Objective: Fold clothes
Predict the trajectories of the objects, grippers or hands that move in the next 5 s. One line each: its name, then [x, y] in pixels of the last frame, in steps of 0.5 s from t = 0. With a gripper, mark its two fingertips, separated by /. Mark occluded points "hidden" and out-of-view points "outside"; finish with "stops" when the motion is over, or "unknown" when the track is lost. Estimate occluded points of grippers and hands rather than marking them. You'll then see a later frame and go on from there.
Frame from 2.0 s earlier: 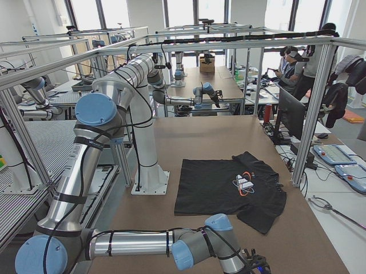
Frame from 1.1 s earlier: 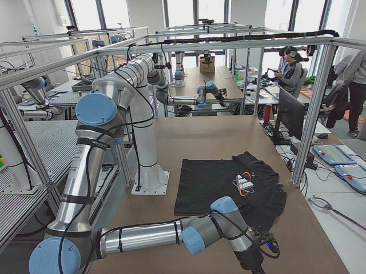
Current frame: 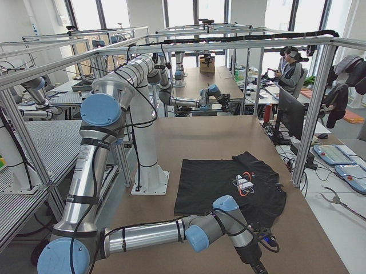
left gripper: [224, 112]/[226, 111] [231, 120]/[234, 120] [237, 130]/[240, 130] [240, 141]/[243, 141] [244, 153]/[246, 152] [245, 156]/[247, 155] [245, 155]/[247, 154] [246, 154]/[247, 154] [246, 152]/[248, 152] [248, 156]/[249, 155] [249, 160]/[251, 160]
right gripper: outside outside [271, 258]/[275, 256] [267, 253]/[271, 250] [263, 247]/[267, 245] [261, 245]/[265, 243] stops

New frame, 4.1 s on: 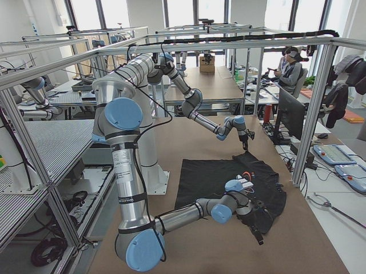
left gripper: [246, 152]/[248, 152] [248, 156]/[249, 156] [250, 161]/[251, 160] [250, 164]/[251, 163] [250, 167]/[251, 166] [250, 170]/[251, 169] [250, 171]/[251, 170] [250, 171]/[251, 170] [249, 171]/[252, 170] [250, 168]/[252, 168] [251, 165]/[253, 164]
right gripper: [260, 245]/[264, 243] [259, 245]/[263, 243] [258, 244]/[262, 243] [258, 243]/[262, 242] [259, 242]/[263, 241] [259, 241]/[263, 240] [267, 240]/[271, 238] [267, 238]/[270, 236] [266, 236]/[268, 235] [264, 222]/[266, 222] [262, 207]/[263, 206]

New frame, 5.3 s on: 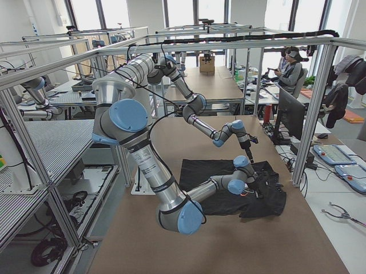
left gripper: [252, 164]/[254, 163] [252, 163]/[254, 162] [252, 162]/[254, 161] [249, 160]/[251, 159] [241, 159]/[244, 158] [225, 158]/[227, 157] [204, 157]/[207, 157] [188, 157]/[190, 156] [183, 159]/[186, 159] stops
right gripper: [260, 199]/[262, 197] [258, 193]/[260, 192] [256, 188]/[258, 187] [251, 187]/[253, 185] [240, 193]/[243, 192] [221, 199]/[224, 198] [197, 205]/[201, 204] [180, 210]/[183, 209] [178, 211]/[181, 210] stops

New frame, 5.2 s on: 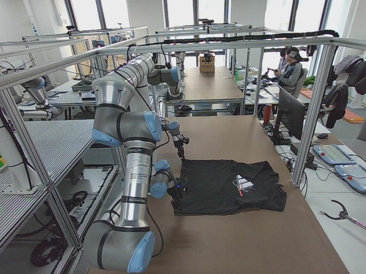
black t-shirt: [229, 187] [229, 187] [229, 187] [229, 187] [229, 187] [229, 187] [229, 187] [229, 186] [228, 184] [225, 181] [223, 178]
left gripper: [182, 161]/[184, 160] [182, 161]/[184, 160] [182, 160]/[184, 160] [182, 160]/[184, 160] [182, 160]/[184, 160] [182, 160]/[184, 160] [183, 160]/[184, 160] [184, 156]/[185, 156] [184, 150]/[185, 150] [183, 142]/[185, 142] [183, 134]/[184, 134]
right gripper: [177, 211]/[180, 210] [176, 212]/[180, 211] [176, 213]/[179, 212] [174, 215]/[177, 214] [173, 216]/[177, 215] [174, 216]/[177, 215] [175, 212]/[177, 212] [175, 207]/[177, 207] [175, 200]/[176, 200] [173, 192]/[175, 192] [172, 184]/[173, 184]

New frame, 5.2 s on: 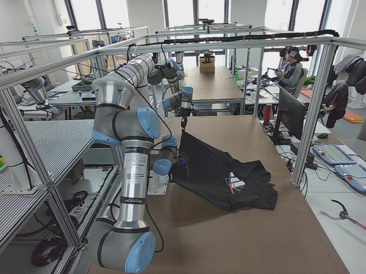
black t-shirt: [222, 176] [206, 180] [202, 181] [208, 181] [212, 181] [213, 182] stops
left gripper: [182, 131]/[184, 131] [179, 132]/[180, 132] [187, 133]/[188, 133] [203, 135]/[204, 135] [216, 140]/[217, 140] [225, 150]/[226, 150] [223, 151]/[225, 151] [218, 149]/[220, 149] [206, 152]/[209, 151] [195, 155]/[198, 154] [194, 155]/[197, 155]
right gripper: [171, 182]/[173, 182] [163, 180]/[165, 180] [172, 181]/[173, 181] [192, 185]/[194, 184] [208, 191]/[210, 190] [218, 200]/[220, 200] [221, 205]/[224, 205] [222, 208]/[225, 207] stops

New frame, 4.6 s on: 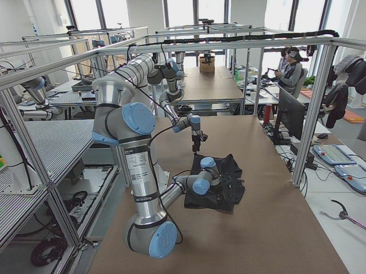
black t-shirt: [214, 183] [214, 183] [214, 183] [214, 183] [214, 182] [217, 180] [226, 178] [232, 178] [237, 180] stops
left gripper: [194, 155]/[197, 155] [194, 155]/[197, 155] [195, 156]/[196, 155] [195, 156]/[196, 156] [198, 154]/[199, 154] [210, 153]/[212, 153] [235, 153]/[236, 153] [250, 156]/[251, 155] [260, 159]/[262, 158] [258, 155]/[260, 154] [256, 150]/[259, 150]
right gripper: [220, 208]/[224, 207] [220, 208]/[223, 207] [220, 208]/[223, 208] [220, 208]/[223, 208] [220, 208]/[223, 208] [220, 209]/[223, 208] [220, 209]/[223, 208] [220, 208]/[223, 207] [219, 207]/[223, 206] [215, 204]/[218, 202] [210, 200]/[214, 198]

